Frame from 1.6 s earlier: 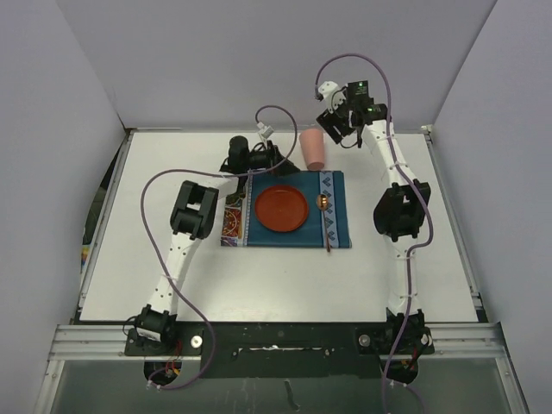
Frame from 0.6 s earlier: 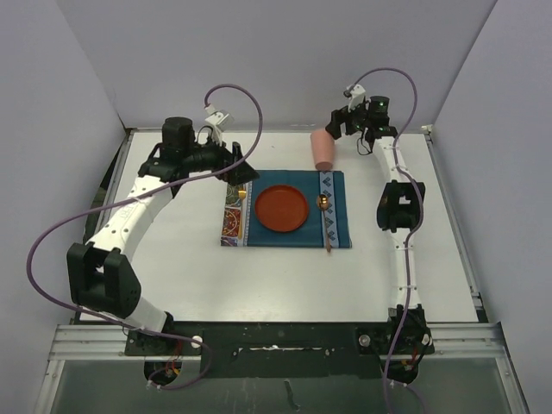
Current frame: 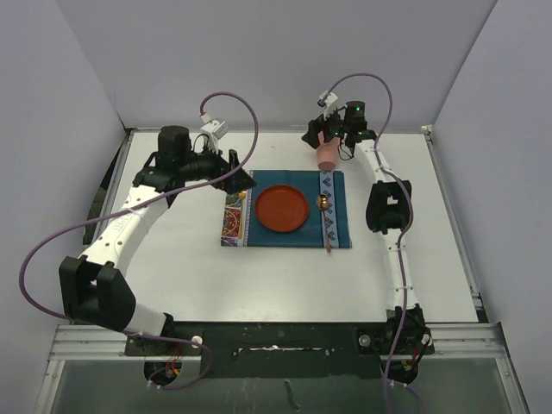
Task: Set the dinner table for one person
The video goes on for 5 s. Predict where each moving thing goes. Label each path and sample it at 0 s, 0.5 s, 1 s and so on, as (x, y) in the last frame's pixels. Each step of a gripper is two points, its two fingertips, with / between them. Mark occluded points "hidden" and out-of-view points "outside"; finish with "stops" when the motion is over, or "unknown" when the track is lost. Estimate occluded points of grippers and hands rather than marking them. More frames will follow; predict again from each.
pink cup: (328, 152) (333, 154) (338, 157) (339, 155) (339, 155) (335, 156) (333, 157) (332, 156) (331, 153) (340, 155) (344, 170)
robot's left gripper: (239, 173)/(256, 183) (241, 173)/(258, 183) (244, 176)/(259, 186) (247, 170)/(260, 181) (249, 173)/(261, 182) (250, 173)/(261, 182) (251, 174)/(262, 181) (252, 172)/(263, 178) (254, 170)/(264, 176) stops
robot's right gripper: (303, 138)/(317, 124) (327, 144)/(342, 131) (328, 147)/(341, 134) (339, 127)/(342, 124) (338, 139)/(351, 128) (332, 147)/(343, 138) (331, 145)/(341, 136) (329, 149)/(336, 144) (328, 140)/(330, 139) (332, 146)/(333, 144) (332, 165)/(333, 163)

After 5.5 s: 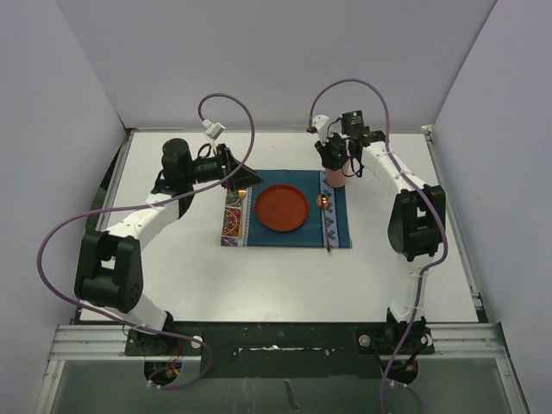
robot's left gripper: (257, 173)/(264, 179) (257, 173)/(264, 179) (258, 172)/(264, 177) (258, 171)/(264, 176) (259, 170)/(264, 175) (259, 171)/(264, 175) (259, 170)/(264, 175) (260, 170)/(272, 175) (246, 209)/(265, 214) (241, 216)/(261, 223) (239, 226)/(259, 232)
robot's right gripper: (324, 165)/(325, 163) (324, 158)/(325, 156) (323, 163)/(325, 161) (321, 163)/(323, 161) (320, 166)/(321, 164) (318, 170)/(324, 163) (318, 165)/(324, 156) (325, 151)/(327, 148) (342, 214)/(345, 210) (332, 216)/(338, 212) (319, 222)/(324, 219)

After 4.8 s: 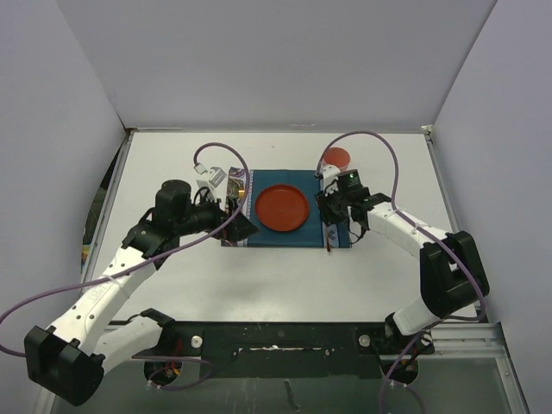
robot's left gripper: (239, 222)/(259, 229) (237, 234)/(257, 239) (232, 240)/(253, 245) (230, 244)/(250, 249) (228, 247)/(249, 252) (227, 249)/(248, 254) (226, 250)/(247, 256) stops

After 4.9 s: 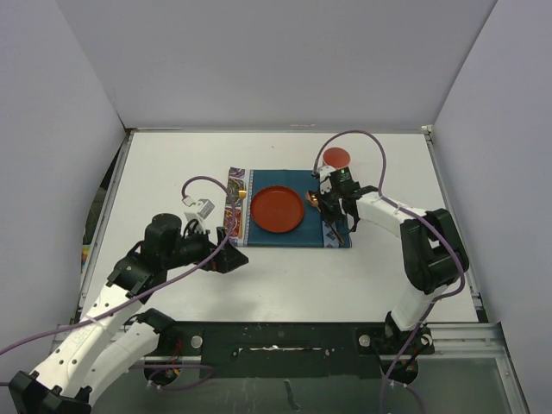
copper spoon: (323, 215) (327, 213) (325, 210) (312, 221) (297, 235) (283, 247) (280, 245) stops
robot's left gripper: (227, 253)/(248, 259) (232, 250)/(252, 255) (231, 250)/(251, 255) (225, 251)/(249, 250) (205, 245)/(229, 234) (192, 244)/(216, 231) (192, 245)/(216, 232) (197, 253)/(220, 239) (200, 255)/(221, 240) (209, 255)/(228, 239) (220, 237)/(241, 225)
robot's right gripper: (323, 218)/(325, 217) (327, 216)/(329, 215) (326, 213)/(328, 212) (328, 210)/(330, 209) (300, 244)/(301, 242) (284, 248)/(284, 246) (278, 244)/(278, 242) (277, 246)/(277, 244) stops

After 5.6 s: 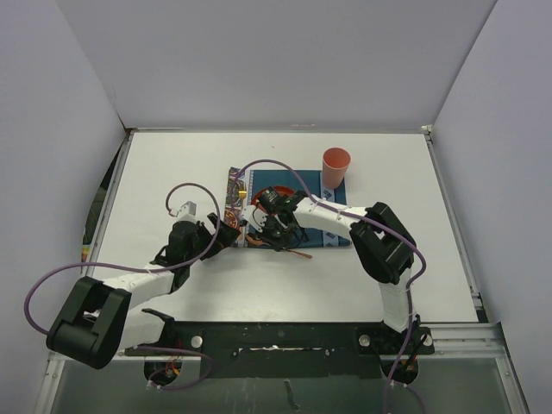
robot's left gripper: (219, 242)/(239, 231) (208, 226)/(228, 215) (222, 227)/(238, 217) (220, 232)/(236, 222) (222, 238)/(239, 229) (234, 237)/(251, 230) (218, 245)/(236, 234) (216, 250)/(237, 241) (227, 228)/(228, 228) (232, 240)/(232, 240) (231, 246)/(231, 246)

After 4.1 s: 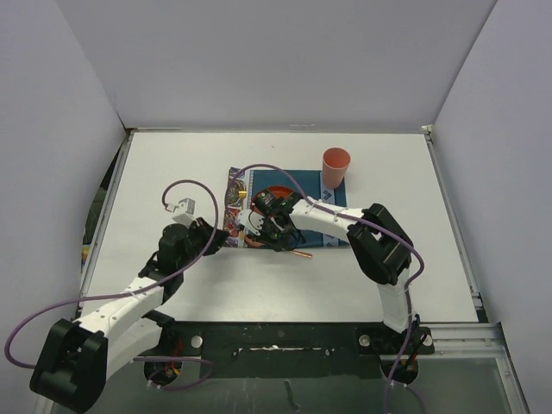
robot's left gripper: (228, 232)/(228, 232) (231, 241)/(232, 240) (232, 243)/(233, 243) (237, 228)/(238, 228) (234, 242)/(235, 242) (237, 235)/(237, 235) (228, 243)/(229, 243) (223, 246)/(224, 246) (221, 242)/(221, 242) (227, 225)/(228, 224) (233, 228)/(233, 228)

